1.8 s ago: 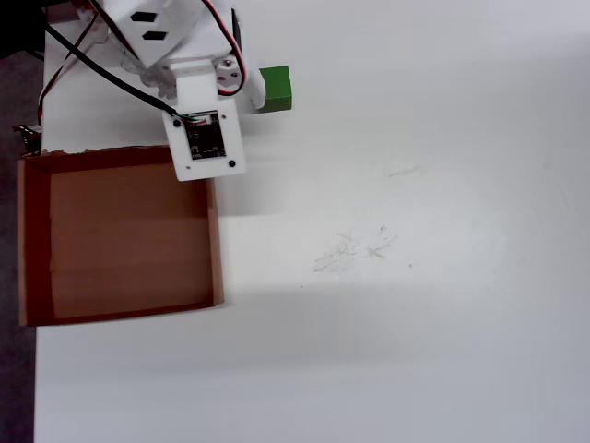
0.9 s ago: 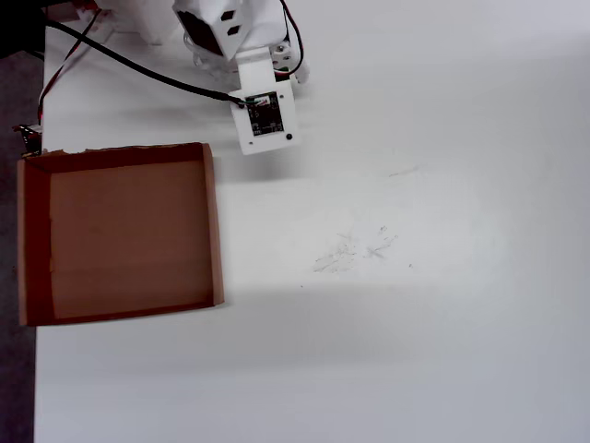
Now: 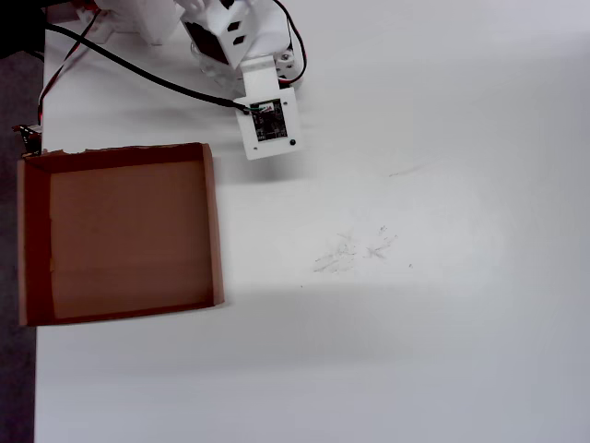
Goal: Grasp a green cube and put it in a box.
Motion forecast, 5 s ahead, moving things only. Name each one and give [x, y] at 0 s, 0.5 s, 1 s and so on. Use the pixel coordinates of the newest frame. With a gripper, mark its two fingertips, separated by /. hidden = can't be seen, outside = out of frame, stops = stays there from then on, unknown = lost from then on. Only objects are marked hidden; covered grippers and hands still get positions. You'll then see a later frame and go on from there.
green cube: [274, 90] [265, 97] [199, 125] [167, 151] [158, 177] [148, 203] [145, 213] [145, 212] [145, 212] hidden hidden
white robot gripper: [290, 89]/[255, 95] [283, 95]/[247, 100] [221, 119]/[178, 127] [191, 147]/[145, 155] [182, 178]/[136, 183] [172, 208]/[128, 212] [169, 209]/[119, 214] [170, 190]/[111, 198] [176, 176]/[116, 186] [192, 176]/[131, 185] [208, 164]/[148, 172]

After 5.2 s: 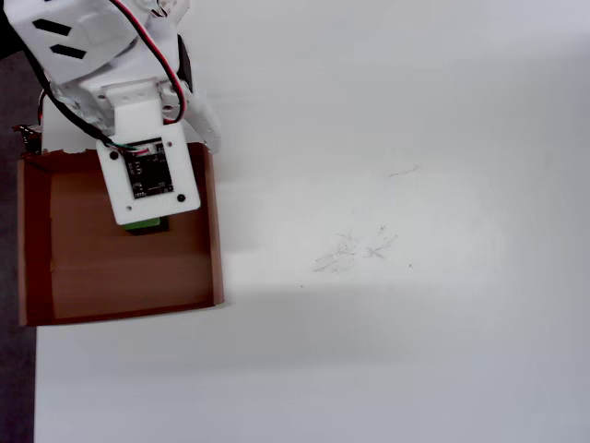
white robot gripper: [215, 152]/[157, 160] [187, 138]/[138, 143] [165, 126]/[124, 131] [159, 124]/[122, 127] [161, 123]/[122, 126] [163, 122]/[123, 126] [168, 121]/[124, 126] stops

